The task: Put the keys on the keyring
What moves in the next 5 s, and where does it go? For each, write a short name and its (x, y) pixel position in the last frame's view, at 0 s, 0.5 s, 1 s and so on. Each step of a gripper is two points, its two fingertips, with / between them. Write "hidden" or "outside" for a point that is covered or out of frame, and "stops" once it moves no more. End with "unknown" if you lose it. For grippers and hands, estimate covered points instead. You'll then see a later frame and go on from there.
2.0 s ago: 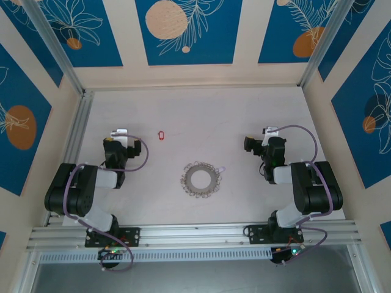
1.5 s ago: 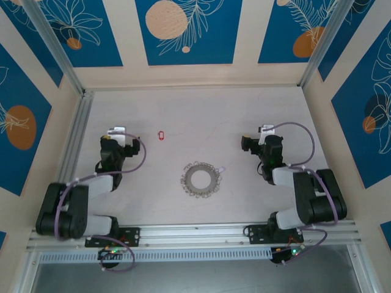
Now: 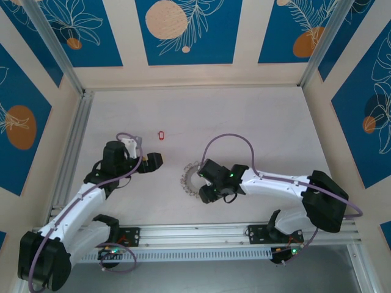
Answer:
metal ring disc with keyrings: (201, 179) (201, 179) (201, 179) (201, 180) (200, 180) (199, 180) (194, 187) (187, 193) (180, 192) (185, 190) (188, 182)
robot's left gripper: (146, 159)/(162, 157) (147, 159)/(163, 157) (147, 159)/(163, 158) (147, 159)/(162, 158) (146, 161)/(162, 160) (146, 161)/(161, 160) (160, 156)/(166, 159) (169, 166)/(170, 172) (178, 169)/(178, 176) (184, 172)/(184, 177) (186, 173)/(186, 173)
robot's right gripper: (205, 196)/(211, 192) (203, 193)/(208, 190) (202, 192)/(206, 190) (202, 192)/(204, 191) (202, 193)/(205, 192) (203, 193)/(203, 193) (196, 185)/(196, 185) (190, 176)/(190, 176) (186, 173)/(186, 173) stops

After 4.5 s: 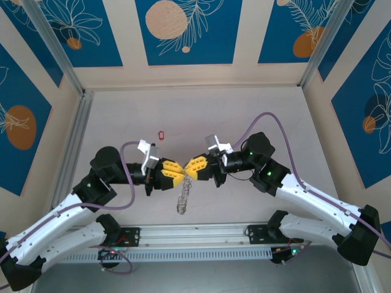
metal ring disc with keyrings: (185, 190) (188, 182) (189, 187) (182, 198) (180, 203) (183, 201) (181, 200) (186, 196) (190, 193) (190, 190) (188, 188)
robot's left gripper: (184, 172)/(184, 177) (186, 173)/(186, 173) (184, 175)/(184, 176) (181, 186)/(181, 186) (177, 191)/(177, 191) (180, 189)/(179, 189) (178, 188)/(177, 188) (181, 180)/(181, 180) (187, 175)/(187, 175) (190, 172)/(190, 172) (188, 171)/(188, 171)
robot's right gripper: (186, 170)/(186, 170) (186, 171)/(186, 171) (208, 171)/(208, 147) (203, 153)/(210, 143) (194, 174)/(194, 157) (194, 173)/(193, 156) (202, 172)/(201, 155) (203, 178)/(201, 160) (197, 179)/(195, 162) (192, 173)/(191, 164) (190, 174)/(190, 161)

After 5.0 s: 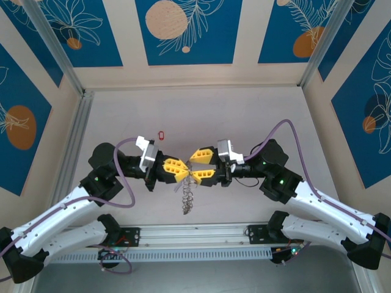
metal ring disc with keyrings: (188, 188) (190, 184) (191, 179) (186, 181) (188, 172) (188, 174) (188, 174) (188, 172) (188, 178) (180, 171) (155, 162)
robot's left gripper: (188, 171)/(188, 171) (187, 170)/(187, 170) (189, 167)/(188, 167) (189, 167)/(189, 167) (188, 156)/(188, 167) (186, 158)/(187, 164) (187, 162)/(187, 163) (186, 162)/(186, 162) (184, 163)/(184, 164) (180, 157)/(180, 157) (149, 151)/(149, 151)
robot's right gripper: (190, 174)/(190, 161) (191, 173)/(191, 159) (193, 177)/(192, 163) (191, 169)/(191, 169) (189, 161)/(189, 161) (190, 163)/(190, 163) (191, 163)/(191, 163) (196, 163)/(198, 152) (196, 166)/(197, 154) (191, 131)/(202, 121) (168, 129)/(179, 125)

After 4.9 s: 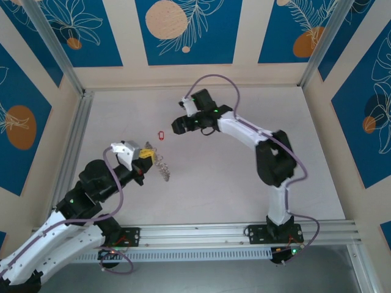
metal ring disc with keyrings: (157, 162) (146, 162) (141, 160) (126, 166) (128, 169) (151, 168) (168, 167) (172, 166) (175, 167) stops
key with red tag: (161, 135) (161, 135) (161, 135) (162, 137) (167, 142) (182, 154) (197, 167) (202, 171) stops
robot's left gripper: (154, 151)/(154, 151) (136, 150)/(136, 150) (133, 150)/(133, 150) (120, 154)/(120, 154) (116, 157)/(116, 157) (146, 157)/(146, 157) (161, 155)/(161, 155) (172, 154)/(172, 154) stops
robot's right gripper: (174, 129)/(185, 124) (155, 132)/(166, 127) (158, 133)/(165, 130) (158, 135)/(163, 133) (162, 138)/(165, 136) (177, 149)/(180, 147) (200, 168)/(204, 166) (199, 161)/(206, 158) (201, 166)/(206, 165) (200, 168)/(204, 167) (201, 167)/(202, 167)

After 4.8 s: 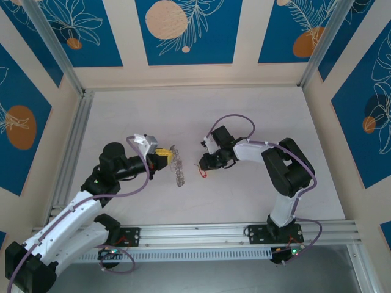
metal ring disc with keyrings: (177, 166) (175, 164) (177, 167) (179, 171) (185, 169) (188, 165) (189, 163) stops
key with red tag: (202, 171) (199, 170) (198, 169) (196, 167) (197, 162) (197, 155) (196, 154) stops
robot's left gripper: (172, 153)/(172, 153) (172, 154)/(172, 154) (172, 154)/(172, 154) (177, 156)/(177, 156) (182, 153)/(182, 154) (187, 150)/(187, 150) stops
robot's right gripper: (201, 168)/(203, 167) (200, 167)/(200, 167) (199, 164)/(199, 164) (199, 163)/(199, 163) (201, 158)/(201, 158) (199, 152)/(199, 152) (199, 151)/(199, 151) (196, 151)/(196, 151) (198, 150)/(198, 150) stops

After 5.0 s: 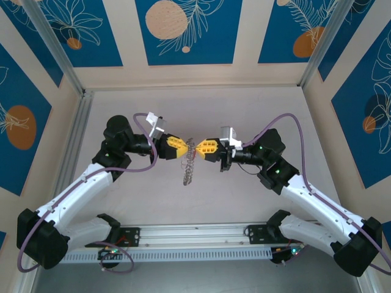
robot's right gripper: (197, 148)/(197, 148) (197, 146)/(197, 146) (197, 148)/(197, 148) (197, 148)/(197, 148) (196, 149)/(196, 149) (197, 148)/(197, 148) (196, 148)/(196, 148) (194, 149)/(194, 149) (193, 150)/(193, 150) (190, 153)/(190, 153) (188, 154)/(188, 154)

